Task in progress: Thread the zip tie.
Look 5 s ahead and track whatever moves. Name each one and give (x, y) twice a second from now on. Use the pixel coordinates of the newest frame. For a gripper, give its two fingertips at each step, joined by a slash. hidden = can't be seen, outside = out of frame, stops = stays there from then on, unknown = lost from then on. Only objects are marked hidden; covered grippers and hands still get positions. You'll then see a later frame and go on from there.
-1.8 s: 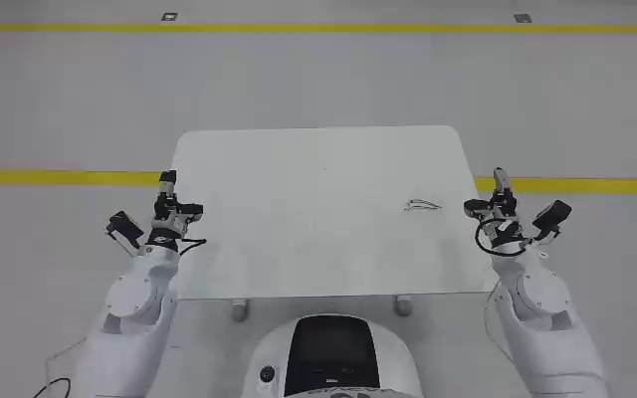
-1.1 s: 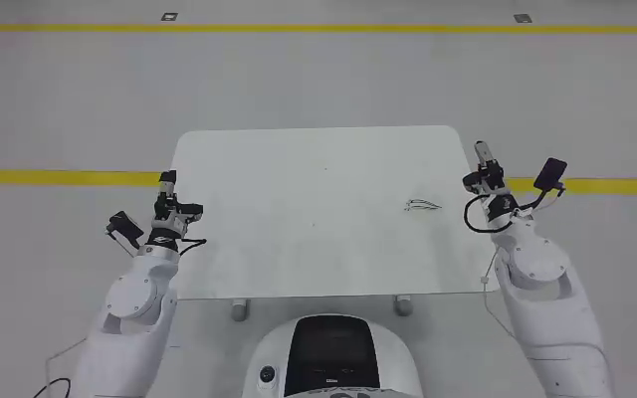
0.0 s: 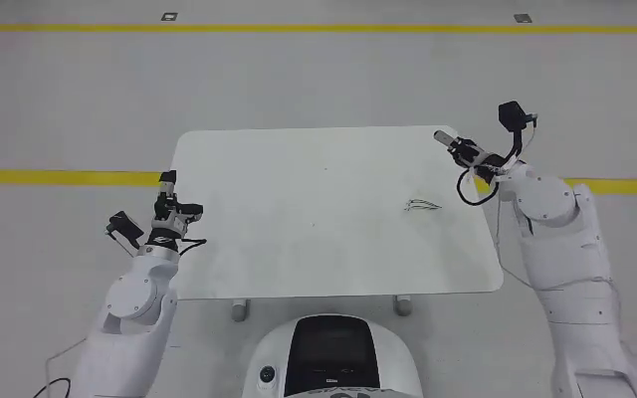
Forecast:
robot's right gripper: (434, 132)/(461, 152) (429, 136)/(462, 147) (402, 149)/(443, 141) (397, 164)/(437, 153) (393, 195)/(428, 164) (392, 198)/(427, 166) (401, 213)/(433, 180) (407, 209)/(441, 180) (407, 213)/(442, 184) (409, 212)/(444, 184) (416, 210)/(436, 193)

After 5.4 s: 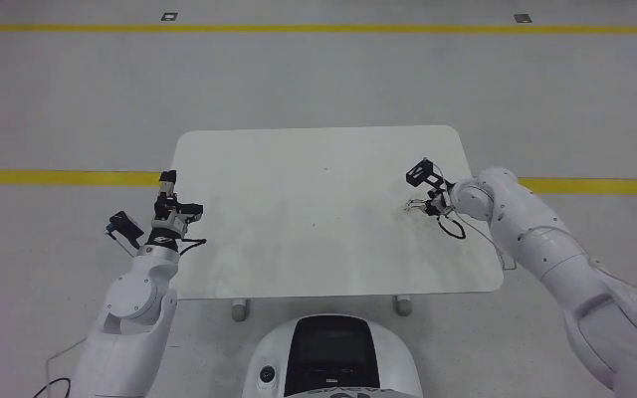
black zip tie: (425, 202) (425, 202) (425, 202) (425, 202) (425, 201) (426, 199) (425, 196) (424, 194) (419, 198) (412, 199) (411, 199)
robot's right gripper: (419, 211)/(432, 199) (416, 211)/(429, 200) (414, 210)/(426, 200) (414, 212)/(425, 204) (420, 206)/(421, 206) (423, 200)/(423, 200) (427, 196)/(427, 195) (424, 196)/(424, 196) (419, 201)/(419, 201) (410, 204)/(410, 203) (410, 202)/(410, 202)

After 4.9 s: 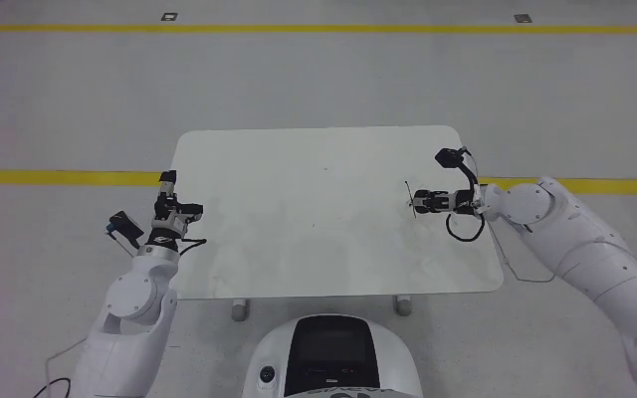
black zip tie: (411, 199) (411, 199) (407, 194) (404, 190) (400, 185) (399, 183) (397, 182) (391, 185) (384, 188) (375, 189) (372, 190)
robot's left gripper: (193, 206)/(170, 172) (193, 206)/(170, 172) (206, 206)/(215, 179) (226, 203)/(251, 187) (301, 199)/(350, 214) (305, 197)/(358, 222) (319, 194)/(371, 231) (337, 189)/(375, 235) (350, 191)/(382, 241) (358, 187)/(382, 237) (344, 180)/(373, 228)
robot's right gripper: (410, 202)/(410, 202) (410, 202)/(410, 202) (403, 198)/(403, 198) (400, 194)/(400, 194) (398, 188)/(399, 188) (399, 183)/(399, 183) (396, 183)/(396, 184) (389, 186)/(389, 186) (382, 191)/(382, 191) (375, 191)/(375, 191) (370, 192)/(370, 192)

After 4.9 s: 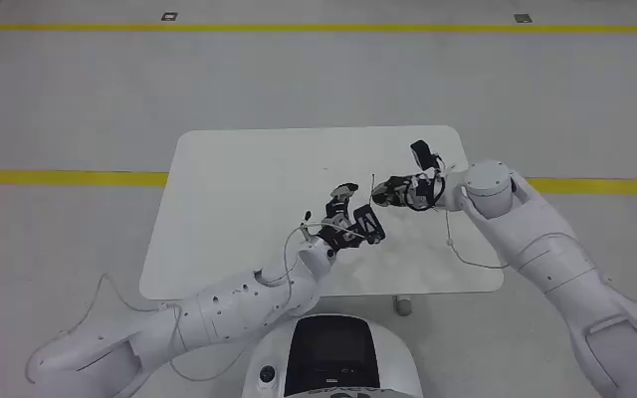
black zip tie: (372, 190) (370, 191) (371, 189) (372, 188) (372, 189) (372, 191) (372, 191) (372, 191) (367, 195) (361, 199) (349, 199)
robot's left gripper: (347, 181)/(375, 229) (345, 180)/(375, 228) (344, 180)/(376, 227) (343, 181)/(375, 227) (358, 193)/(368, 208) (363, 195)/(372, 211) (367, 197)/(372, 206) (368, 196)/(374, 206) (371, 200)/(371, 201) (358, 195)/(358, 195) (354, 199)/(355, 200)
robot's right gripper: (370, 191)/(370, 192) (369, 193)/(369, 193) (370, 190)/(370, 190) (371, 190)/(371, 190) (370, 192)/(370, 193) (370, 192)/(370, 193) (370, 192)/(370, 193) (370, 192)/(370, 193) (370, 192)/(370, 193) (366, 178)/(379, 206) (368, 173)/(384, 211)

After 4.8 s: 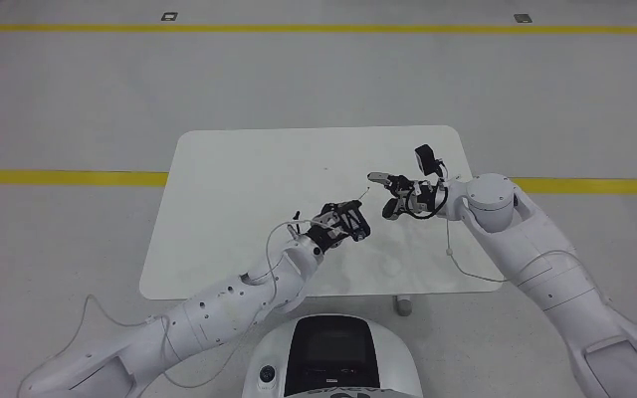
black zip tie: (357, 201) (336, 197) (321, 194) (316, 190) (316, 188) (320, 195) (325, 202) (334, 202) (343, 199) stops
robot's left gripper: (355, 201)/(355, 201) (337, 188)/(337, 189) (324, 196)/(324, 196) (309, 181)/(309, 182) (304, 185)/(305, 185) (305, 196)/(305, 196) (307, 195)/(307, 195) (322, 206)/(322, 205) (327, 198)/(327, 198) stops
robot's right gripper: (368, 173)/(384, 211) (368, 173)/(384, 211) (368, 173)/(384, 211) (368, 173)/(384, 211) (368, 173)/(384, 211) (386, 200)/(389, 224) (391, 210)/(388, 228) (386, 198)/(370, 223) (380, 196)/(366, 221) (381, 186)/(365, 213) (379, 185)/(365, 210)

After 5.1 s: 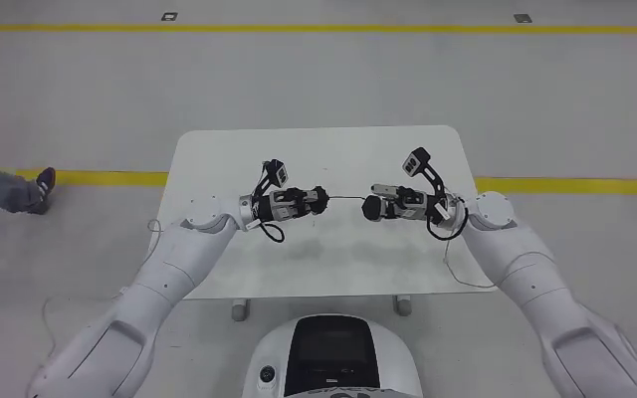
robot's left gripper: (328, 197)/(328, 196) (328, 197)/(328, 196) (328, 197)/(328, 196) (328, 197)/(328, 196) (328, 197)/(328, 196) (328, 197)/(328, 196) (324, 211)/(320, 182) (330, 221)/(328, 189) (341, 226)/(341, 195) (348, 227)/(349, 197) (346, 221)/(341, 189)
robot's right gripper: (376, 187)/(363, 209) (364, 193)/(359, 203) (364, 194)/(361, 199) (362, 194)/(360, 199) (360, 195)/(360, 196) (361, 195)/(360, 196) (362, 196)/(362, 196) (360, 198)/(360, 198) (357, 201)/(357, 201) stops

